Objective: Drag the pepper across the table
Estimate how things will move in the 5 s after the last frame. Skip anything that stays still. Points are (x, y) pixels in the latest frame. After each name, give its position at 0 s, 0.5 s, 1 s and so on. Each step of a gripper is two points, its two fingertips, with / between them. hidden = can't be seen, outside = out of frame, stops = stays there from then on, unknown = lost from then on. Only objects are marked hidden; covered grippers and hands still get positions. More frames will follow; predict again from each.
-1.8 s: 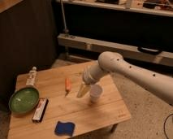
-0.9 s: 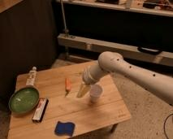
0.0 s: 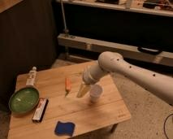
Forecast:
robot's right gripper: (77, 95)/(75, 75) (77, 94)/(75, 75) (77, 80)/(69, 62) (74, 75)/(61, 60) (76, 76)/(61, 63) (77, 76)/(60, 65) (78, 76)/(60, 65) (79, 70)/(59, 64) (80, 64)/(60, 63) (79, 64)/(60, 63) (81, 69)/(62, 68)

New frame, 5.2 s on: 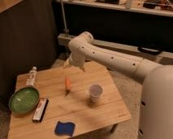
robot's right gripper: (82, 70)/(64, 68) (82, 75)/(65, 71) (81, 79)/(65, 76) (79, 80)/(62, 78) (77, 80)/(61, 79) (77, 80)/(61, 79) (74, 79)/(58, 79) (72, 82)/(56, 82) (72, 83)/(56, 84) (71, 84)/(58, 85) (70, 85)/(60, 86)

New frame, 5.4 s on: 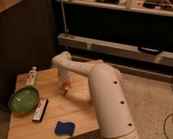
orange pepper: (67, 86) (66, 85) (66, 86) (66, 87) (68, 90) (70, 93) (72, 97) (73, 100) (74, 104) (77, 108) (78, 113)
robot's right gripper: (70, 85)/(59, 87) (67, 84)/(61, 86) (68, 84)/(61, 85) (67, 85)/(63, 87) (67, 88)/(64, 89) (69, 92)/(66, 93) (71, 95)/(69, 96) (72, 98)/(69, 99) (73, 102)/(70, 102) (76, 106)/(73, 106) (78, 111)/(75, 112)

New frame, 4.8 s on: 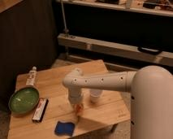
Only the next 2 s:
orange pepper: (79, 110) (78, 115) (78, 119) (78, 120) (77, 118)
robot's right gripper: (78, 109)/(75, 109) (77, 114)/(74, 115) (76, 119)/(73, 120) (77, 119)/(74, 120) (76, 115)/(73, 115)

